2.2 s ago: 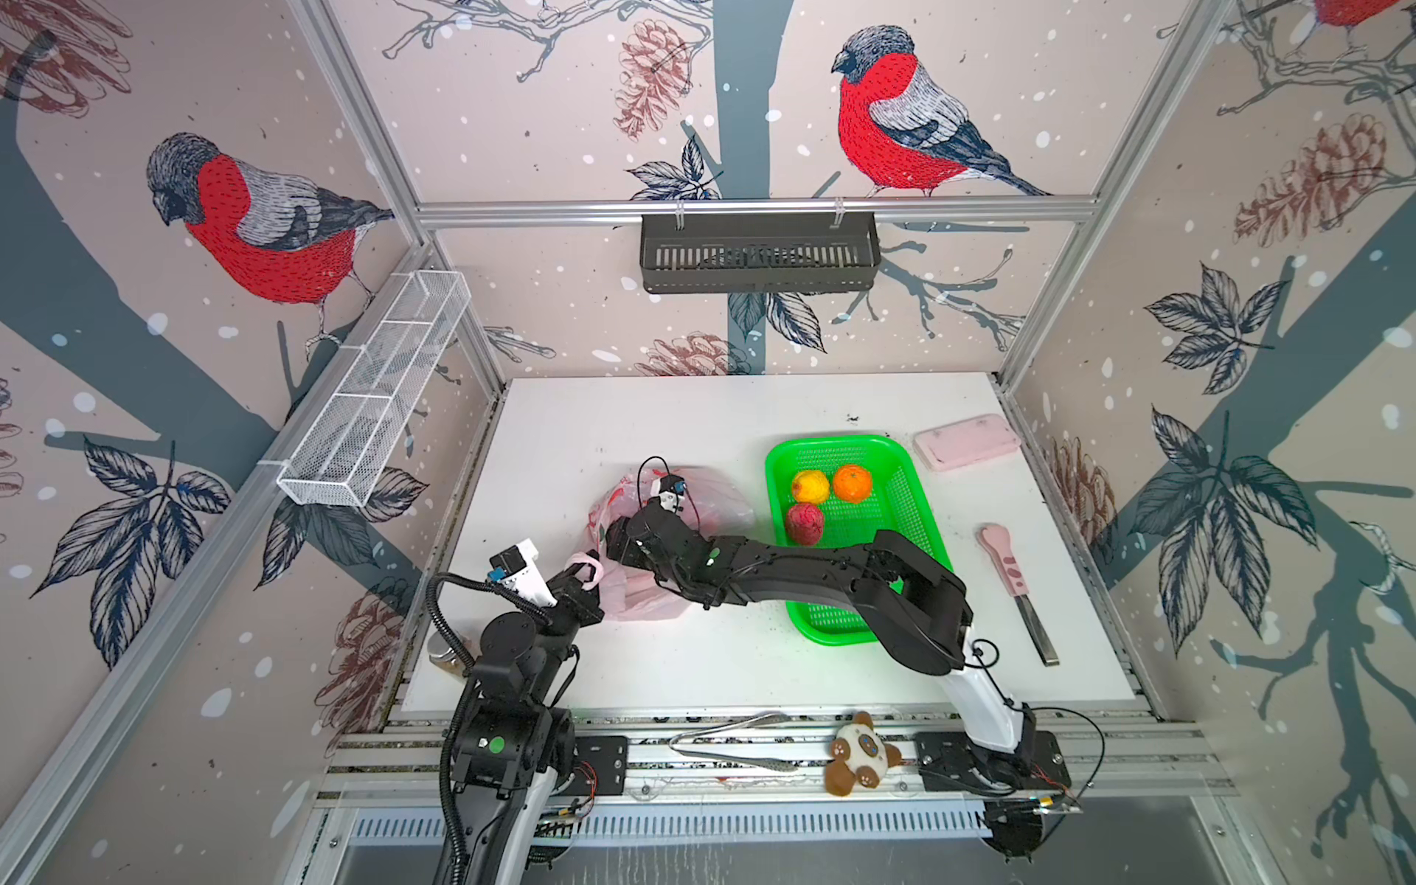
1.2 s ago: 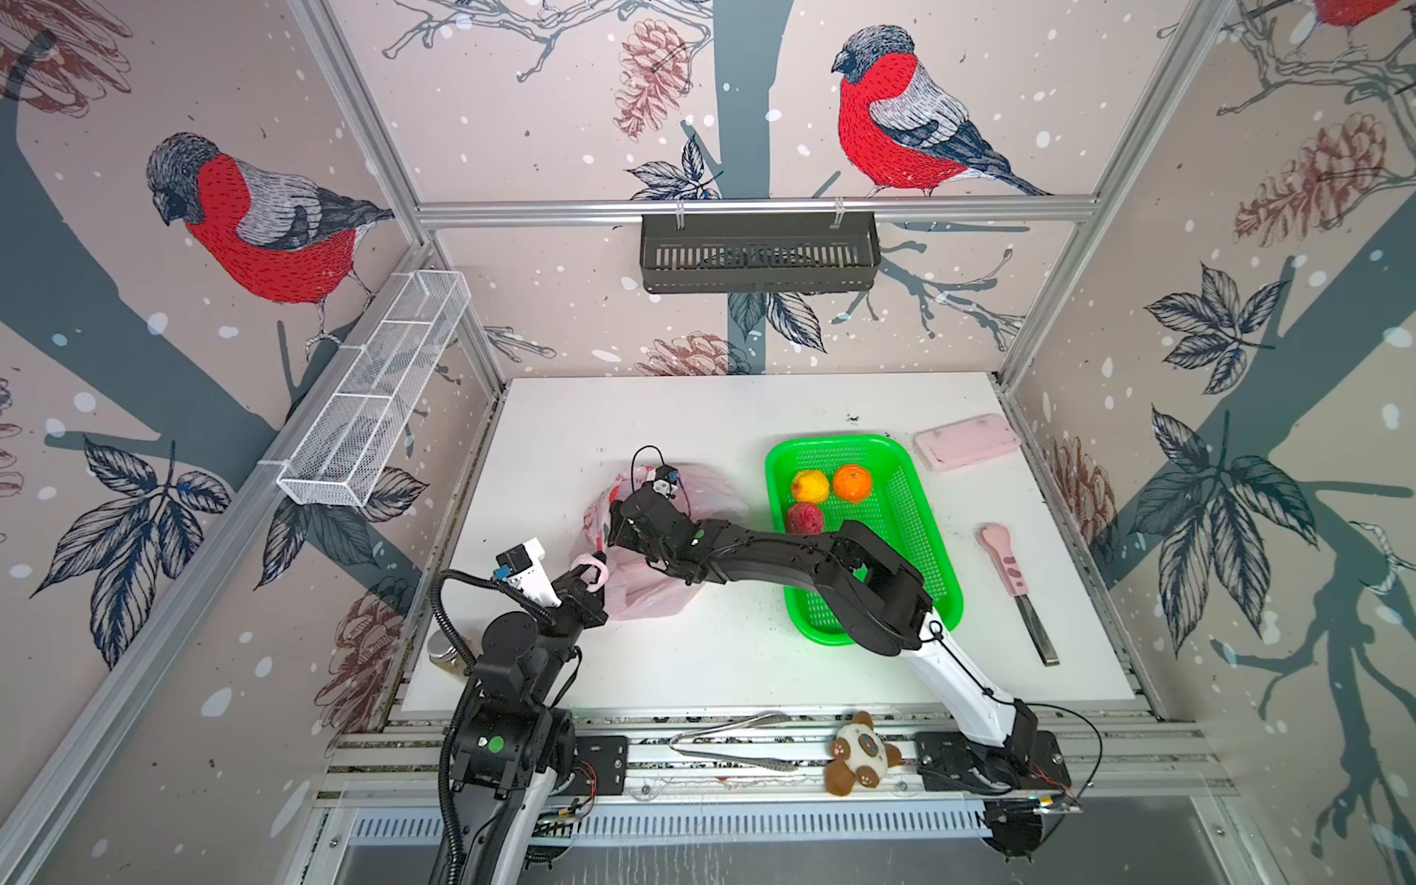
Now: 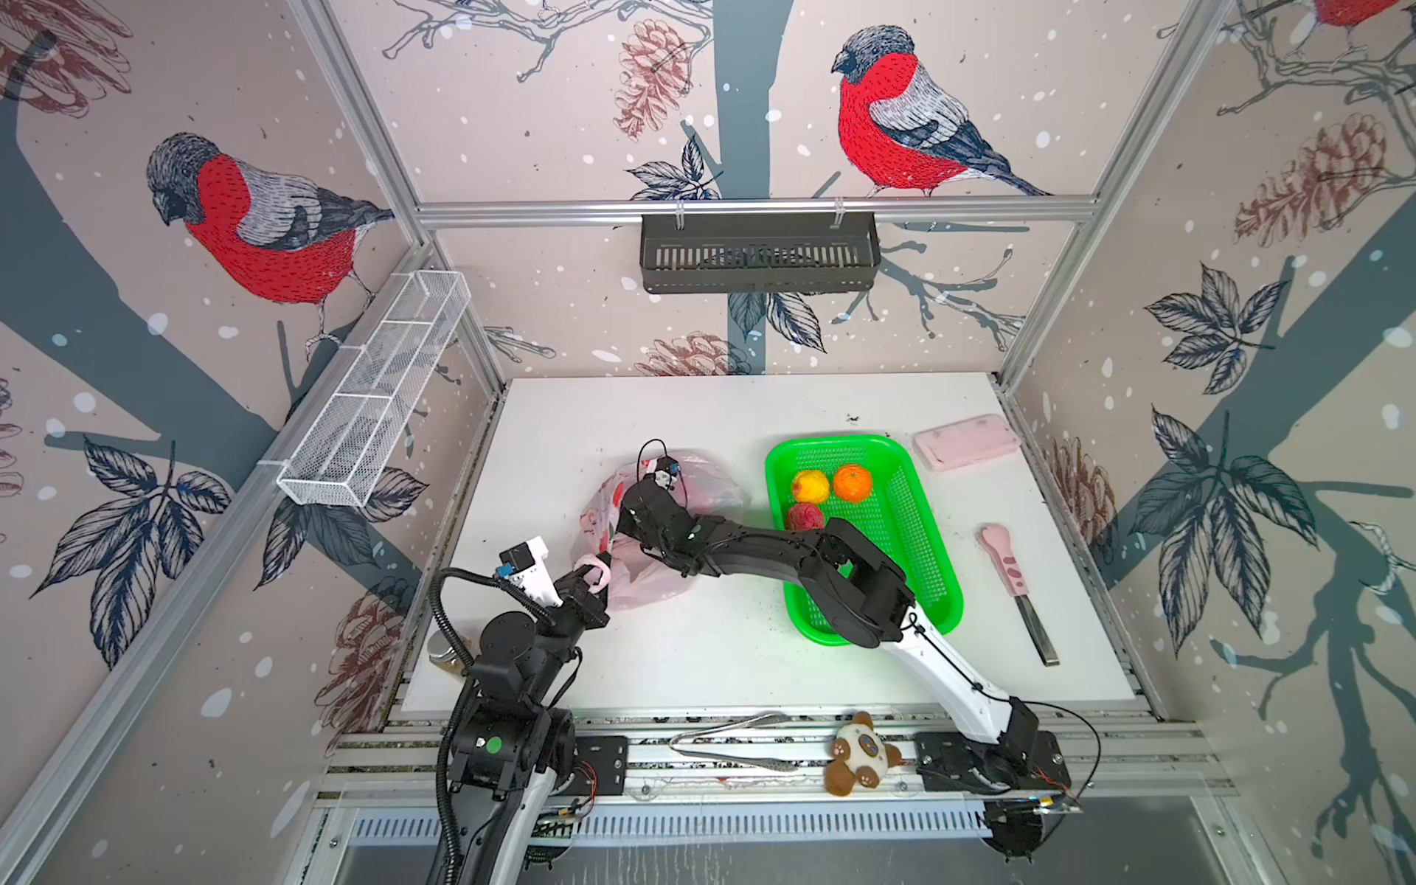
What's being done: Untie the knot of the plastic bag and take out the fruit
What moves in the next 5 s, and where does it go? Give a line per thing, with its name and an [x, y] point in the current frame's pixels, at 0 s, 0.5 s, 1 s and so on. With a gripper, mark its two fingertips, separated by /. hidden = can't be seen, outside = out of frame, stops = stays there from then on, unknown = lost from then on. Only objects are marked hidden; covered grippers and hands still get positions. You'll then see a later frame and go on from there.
left gripper: [591, 569]/[600, 575] [591, 569]/[600, 575] [587, 567]/[596, 573] [577, 558]/[585, 565] [568, 554]/[577, 561] [566, 555]/[575, 562] [568, 557]/[577, 563] [569, 559]/[577, 566] [569, 550]/[578, 557] [569, 535]/[580, 542] [569, 516]/[580, 522]
right gripper: [615, 520]/[626, 493] [622, 524]/[633, 496] [626, 526]/[635, 498] [631, 529]/[639, 499] [642, 531]/[650, 500] [645, 522]/[655, 491] [643, 511]/[654, 482] [653, 496]/[662, 468] [651, 499]/[661, 470] [642, 511]/[653, 480] [637, 527]/[648, 496]

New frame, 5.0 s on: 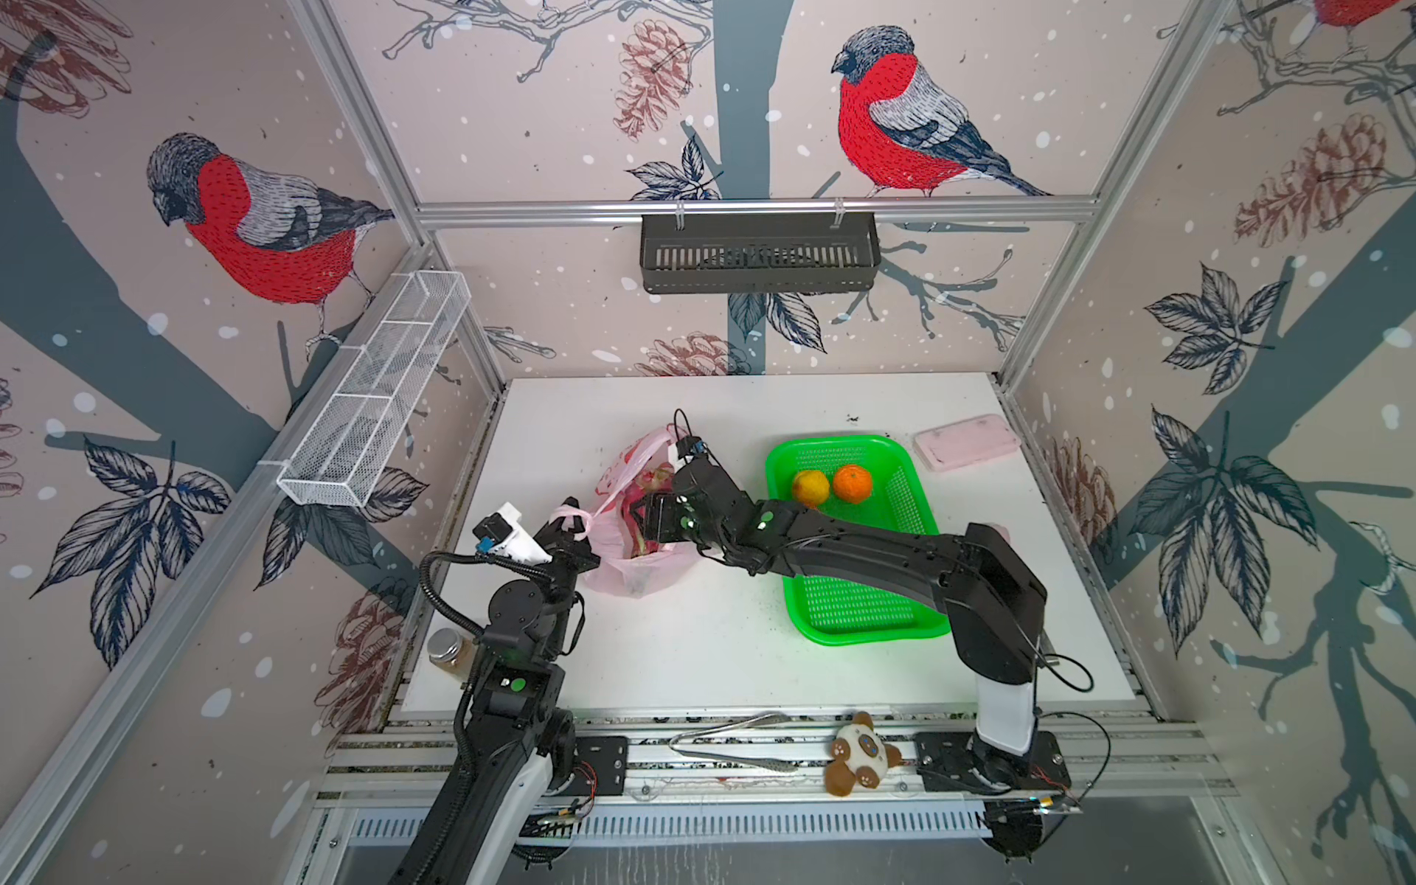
dark red dragon fruit: [648, 502] [646, 507] [655, 487] [662, 472] [649, 472] [658, 473] [738, 470] [823, 478] [856, 496] [865, 512] [863, 522]
right gripper: [637, 527]/[648, 496] [628, 542]/[639, 511] [642, 524]/[653, 491] [652, 511]/[664, 480] [637, 511]/[657, 480] [645, 512]/[670, 483] [722, 508]/[749, 481] [804, 510]/[834, 484] [840, 512]/[869, 489] [852, 516]/[879, 498] [850, 517]/[880, 508]

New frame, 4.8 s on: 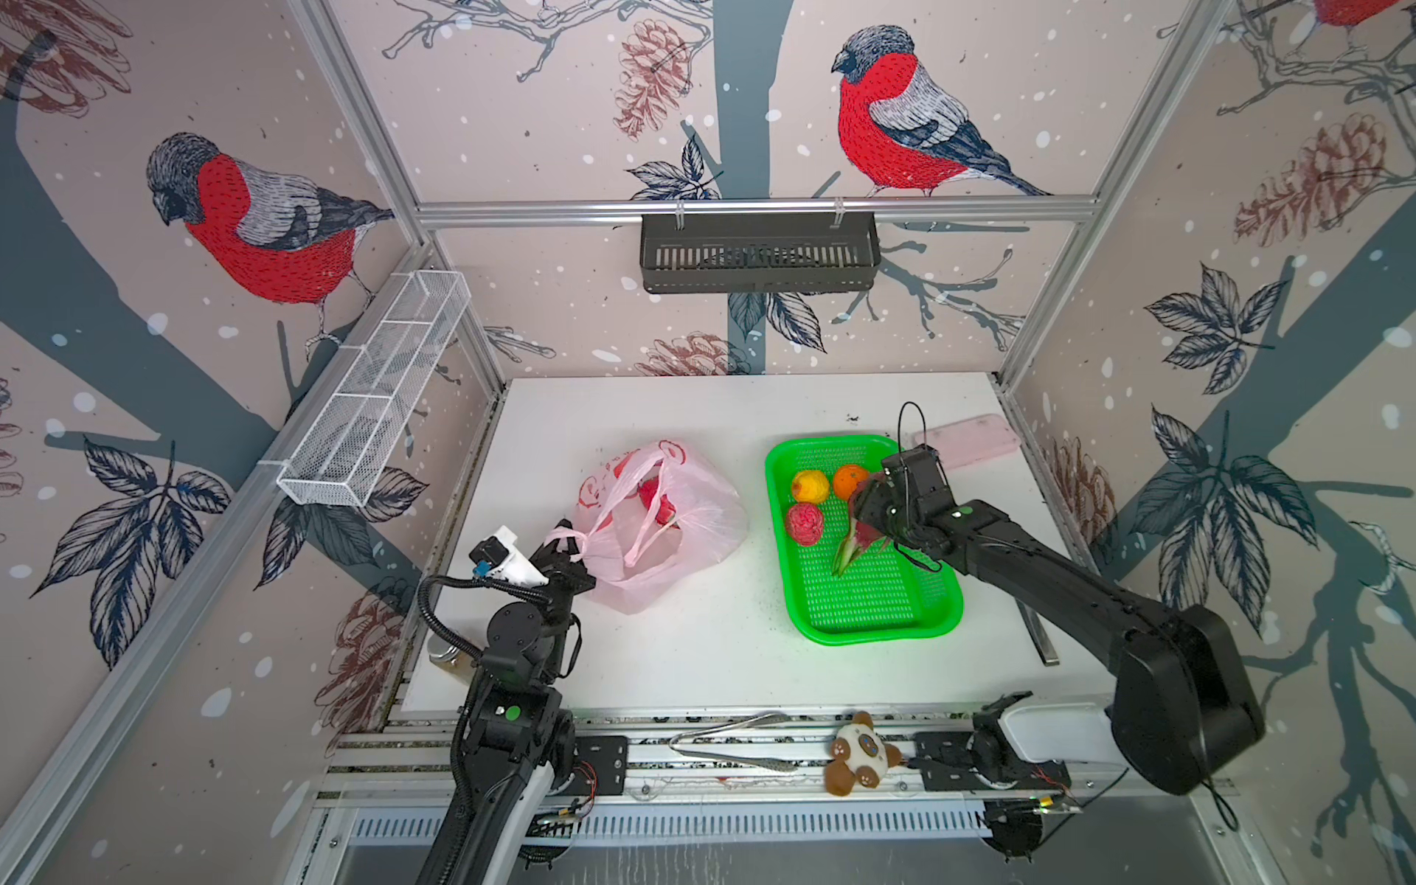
right gripper: [852, 518]/[881, 504] [848, 516]/[879, 514] [845, 516]/[877, 519] [845, 513]/[876, 522] [843, 506]/[874, 524] [839, 498]/[864, 512] [735, 511]/[745, 488] [645, 539]/[651, 517] [627, 550]/[633, 535] [658, 532]/[665, 521] [728, 512]/[733, 502]

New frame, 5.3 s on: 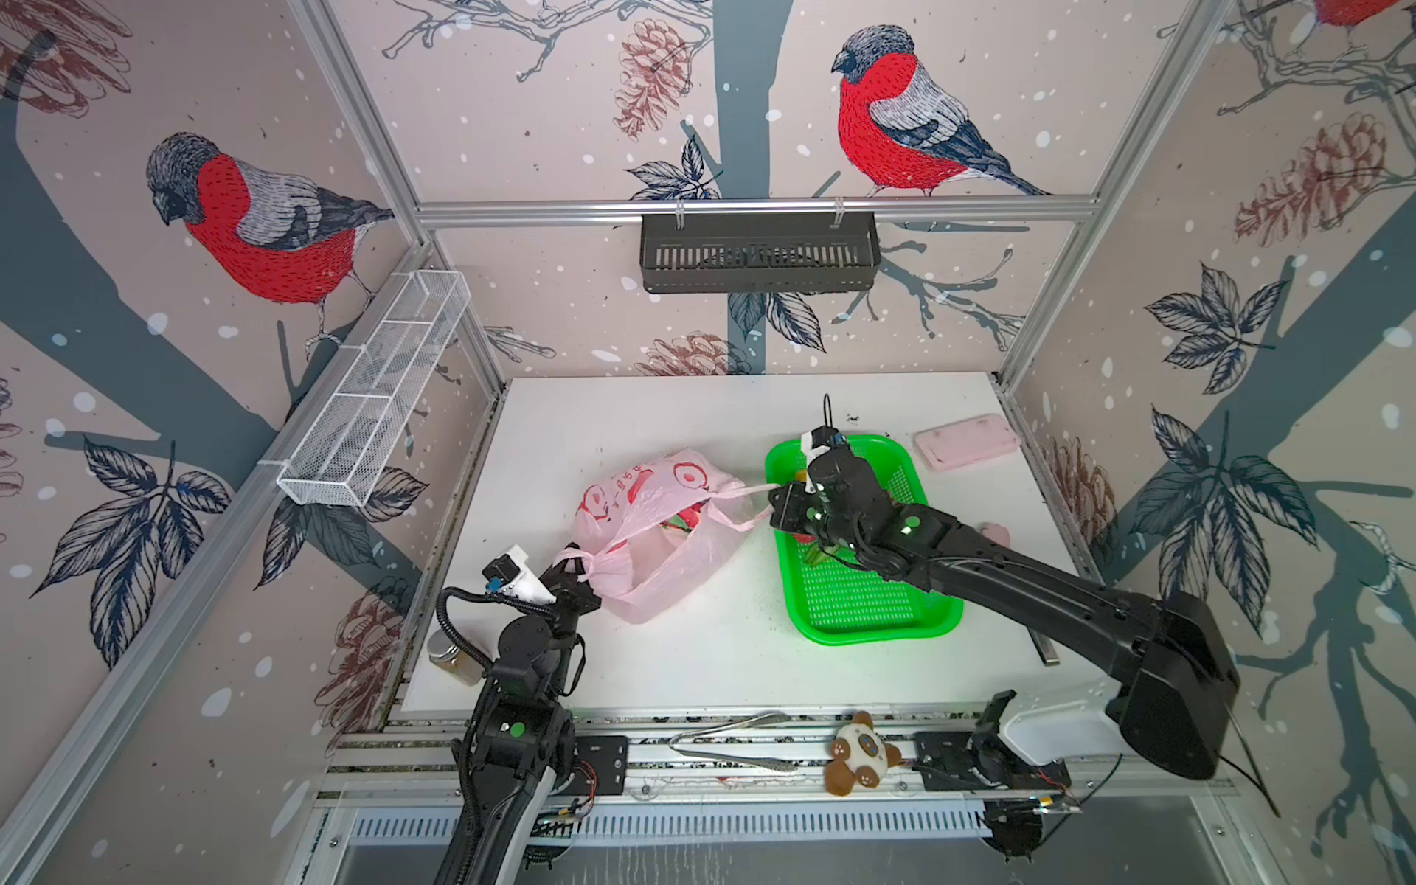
left gripper: [571, 560]/[582, 566] [574, 554]/[584, 561] [567, 528]/[578, 535] [565, 500]/[576, 507] [574, 489]/[583, 497] [582, 481]/[591, 490] [592, 494]/[599, 503] [598, 511]/[605, 520] [601, 515]/[607, 524] [603, 507]/[609, 515] [605, 496]/[611, 504]
right gripper: [770, 500]/[774, 491] [808, 481]/[813, 471] [822, 456]/[828, 446] [781, 459]/[785, 447] [715, 479]/[713, 463] [669, 505]/[675, 487] [677, 539]/[685, 520] [671, 548]/[681, 530] [659, 532]/[671, 517] [658, 525]/[672, 514] [659, 515]/[676, 516]

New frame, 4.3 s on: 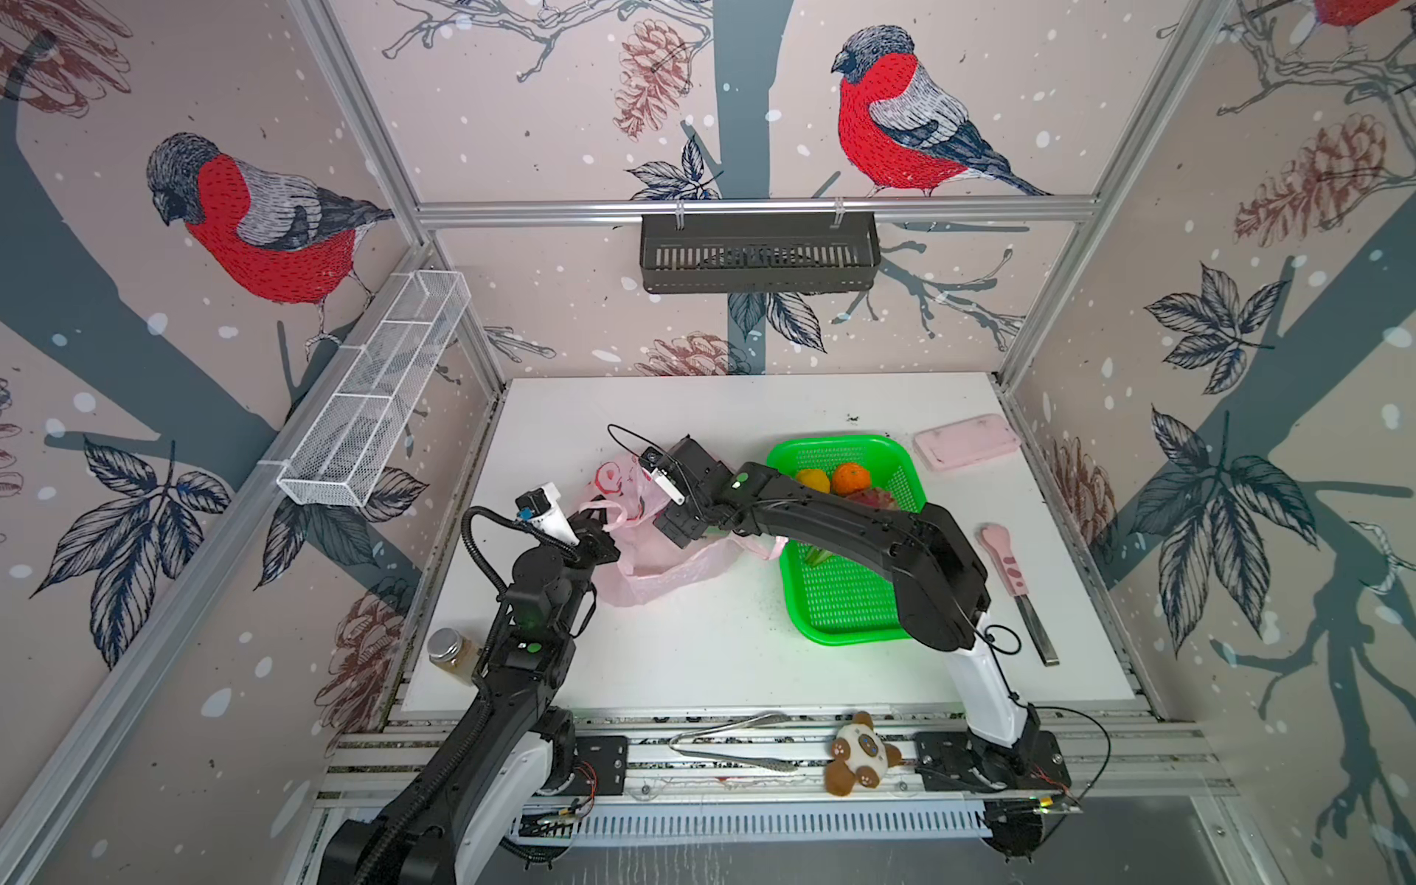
bright red dragon fruit with green leaves: hidden hidden [675, 511] [676, 509] [678, 507] [679, 507] [682, 513] [684, 523] [685, 531] stops
left gripper: [602, 511]/[608, 520] [604, 500]/[610, 509] [606, 489]/[612, 498] [609, 486]/[615, 495] [612, 485]/[618, 494] [613, 485]/[619, 493] [612, 490]/[618, 499] [609, 499]/[616, 508] [607, 509]/[614, 518] [606, 520]/[613, 529] [608, 527]/[615, 535]
right gripper: [657, 529]/[670, 513] [658, 519]/[674, 515] [659, 509]/[678, 517] [659, 507]/[681, 519] [659, 507]/[683, 520] [660, 504]/[685, 520] stops

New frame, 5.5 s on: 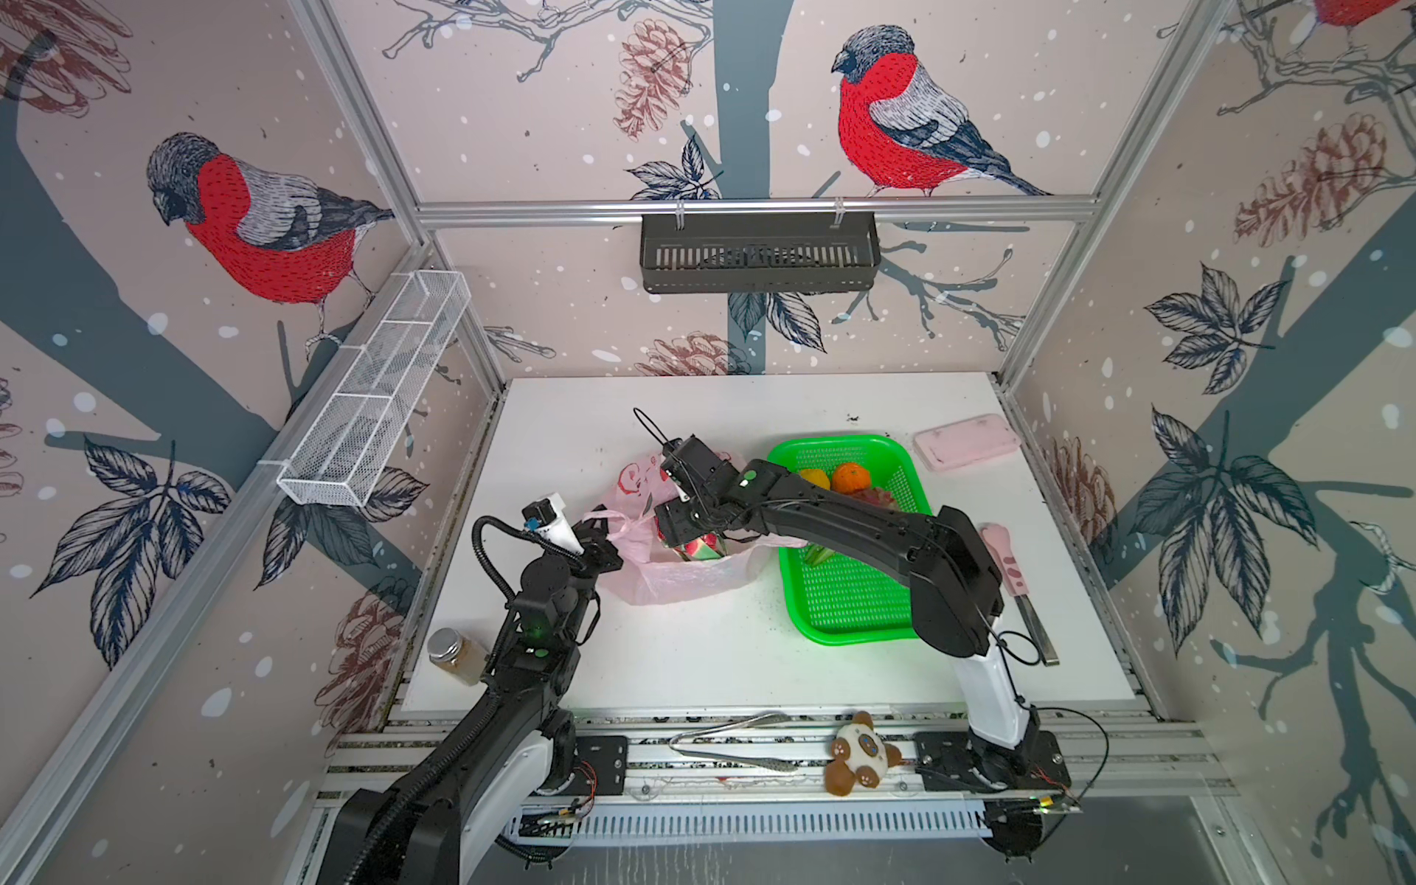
pink plastic bag: [679, 533] [684, 531] [686, 533] [686, 533] [684, 529] [681, 525] [675, 522] [670, 520] [668, 510] [668, 496] [668, 487]
bright red dragon fruit with green leaves: [688, 533] [684, 529] [676, 523] [671, 517] [664, 504] [657, 485] [649, 464] [642, 442] [662, 417] [698, 396] [728, 381]
left gripper: [604, 520]/[611, 529] [604, 504]/[611, 513] [600, 484]/[607, 493] [598, 477]/[604, 485] [596, 483]/[603, 492] [590, 492]/[597, 500] [582, 500]/[590, 508] [573, 509]/[582, 516] [568, 500]/[577, 507] [571, 484]/[580, 490] [573, 471]/[582, 478]
right gripper: [664, 535]/[695, 524] [668, 538]/[693, 518] [665, 541]/[687, 514] [657, 537]/[681, 506] [648, 522]/[673, 493] [639, 503]/[666, 476] [630, 483]/[659, 457] [622, 462]/[653, 438] [644, 437]/[675, 412] [677, 417]/[709, 392] [706, 403]/[739, 378]

